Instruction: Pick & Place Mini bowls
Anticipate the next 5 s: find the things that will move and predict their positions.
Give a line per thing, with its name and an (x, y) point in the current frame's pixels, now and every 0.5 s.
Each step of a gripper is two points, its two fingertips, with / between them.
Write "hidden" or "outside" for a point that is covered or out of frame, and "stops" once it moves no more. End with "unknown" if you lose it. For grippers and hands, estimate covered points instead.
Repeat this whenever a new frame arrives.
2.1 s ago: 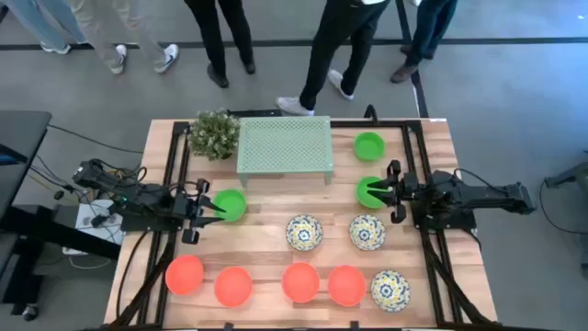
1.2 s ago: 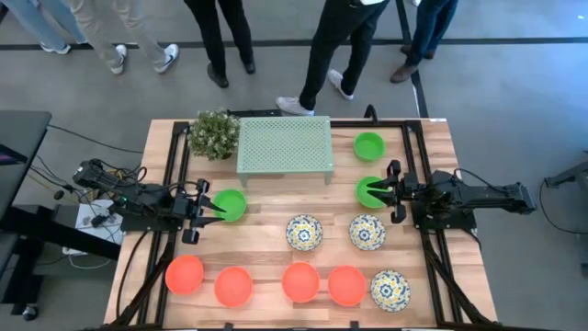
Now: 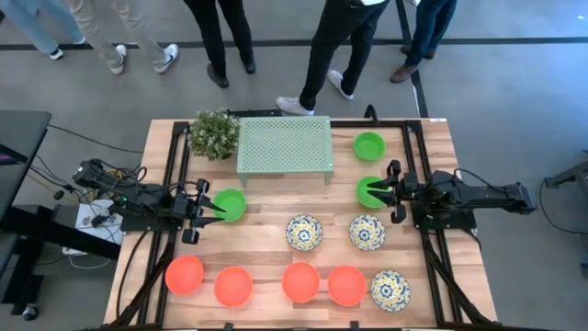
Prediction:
green mini bowl: (229, 205) (229, 205) (229, 205) (229, 205) (229, 205) (229, 205) (229, 205) (228, 204) (233, 203) (244, 202) (255, 170)
robot's left gripper: (226, 213)/(224, 219) (226, 213)/(224, 219) (226, 212)/(224, 219) (223, 210)/(221, 216) (230, 200)/(230, 206) (242, 205)/(243, 210) (235, 211)/(238, 220) (233, 210)/(238, 220) (236, 214)/(236, 214) (248, 219)/(248, 219) (260, 184)/(261, 184)
robot's right gripper: (367, 191)/(367, 186) (367, 191)/(367, 186) (367, 191)/(367, 186) (368, 190)/(367, 185) (378, 176)/(378, 170) (348, 169)/(349, 163) (333, 169)/(334, 164) (329, 175)/(331, 165) (327, 181)/(329, 169) stops

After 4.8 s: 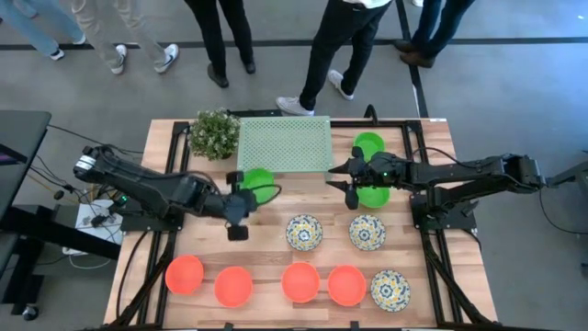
green mini bowl: (258, 186) (250, 147) (249, 140) stops
robot's left gripper: (258, 203)/(258, 203) (255, 159)/(255, 159) (252, 156)/(252, 156) (253, 159)/(253, 159) (254, 156)/(255, 159) (261, 154)/(263, 162) (267, 189)/(267, 198) (277, 215)/(276, 223) (265, 201)/(263, 210) (255, 204)/(254, 212) (256, 204)/(255, 212)
robot's right gripper: (326, 181)/(328, 171) (326, 180)/(328, 171) (326, 180)/(328, 171) (326, 180)/(328, 170) (326, 179)/(327, 169) (326, 179)/(327, 169) (326, 197)/(325, 186) (331, 224)/(328, 213) (334, 242)/(330, 231) (341, 269)/(338, 260) (344, 270)/(342, 261)

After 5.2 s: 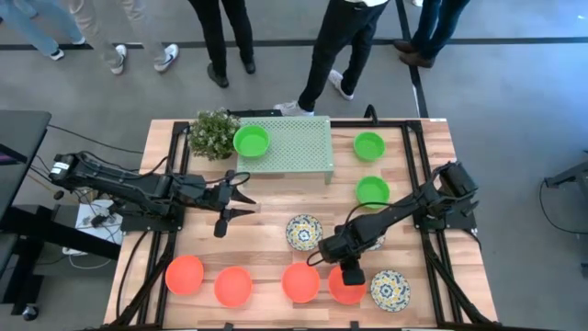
orange mini bowl: (346, 284) (347, 278) (341, 253) (309, 181) (297, 132) (293, 140) (294, 142) stops
robot's right gripper: (344, 268)/(343, 262) (343, 265)/(343, 265) (334, 233)/(334, 233) (310, 161)/(310, 160) (305, 121)/(306, 121) (300, 130)/(300, 130) (301, 132)/(301, 132) (298, 134)/(299, 132) (295, 133)/(297, 129) (300, 134)/(302, 127) (317, 155)/(318, 148)

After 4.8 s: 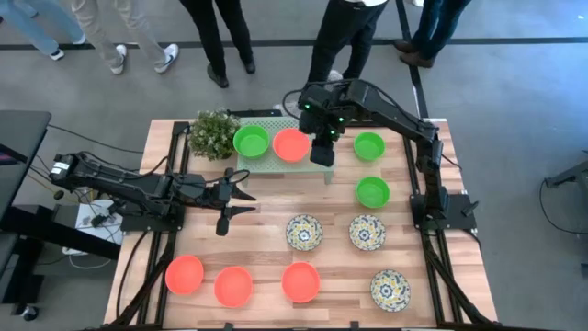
blue and yellow patterned bowl: (367, 233) (367, 233) (367, 233) (367, 233) (368, 233) (368, 233) (365, 234) (360, 235) (351, 223) (342, 192) (334, 161)
robot's right gripper: (315, 151)/(316, 144) (335, 162)/(336, 154) (369, 202)/(371, 196) (385, 225)/(389, 221) (379, 228)/(385, 224) (375, 226)/(380, 223) (376, 225)/(378, 224) (372, 226)/(372, 225) (362, 222)/(362, 222) (346, 196)/(346, 196) (347, 151)/(347, 151)

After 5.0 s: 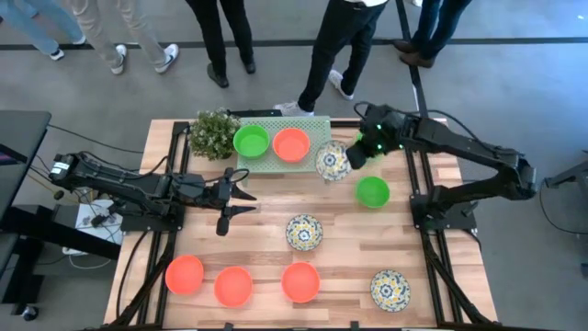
blue and yellow patterned bowl: (334, 161) (327, 153) (322, 145) (322, 142) stops
orange mini bowl: (233, 286) (233, 286) (233, 286) (233, 286) (233, 286) (233, 286) (233, 286) (233, 286) (233, 286) (233, 286) (242, 274)
robot's left gripper: (257, 200)/(256, 208) (257, 199)/(256, 207) (257, 199)/(256, 207) (257, 199)/(256, 207) (257, 199)/(256, 207) (257, 199)/(256, 207) (257, 200)/(256, 208) (256, 209)/(256, 216) (254, 232)/(254, 239) (240, 259)/(240, 266) (237, 262)/(237, 269)
robot's right gripper: (347, 151)/(347, 151) (337, 139)/(337, 138) (334, 135)/(335, 135) (334, 134)/(335, 134) (333, 134)/(335, 132) (333, 127)/(337, 124) (342, 156)/(344, 151) (342, 197)/(341, 191) (328, 221)/(327, 215) stops

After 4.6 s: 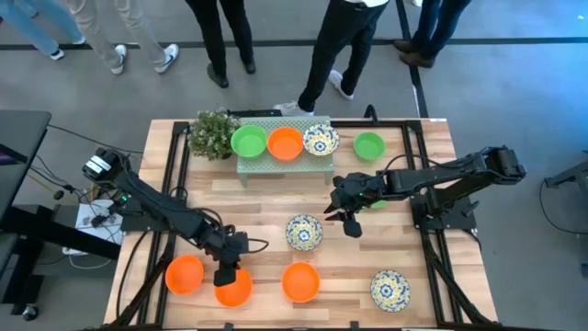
orange mini bowl: (233, 286) (244, 271) (254, 257) (269, 216) (275, 152) (279, 134) (284, 137) stops
robot's left gripper: (239, 261)/(239, 268) (237, 262)/(237, 269) (247, 255)/(247, 255) (269, 198)/(269, 198) (261, 127)/(261, 127) (265, 122)/(265, 122) (271, 126)/(271, 126) (271, 126)/(273, 127) (272, 125)/(273, 126) (275, 123)/(275, 123) (275, 129)/(275, 129)

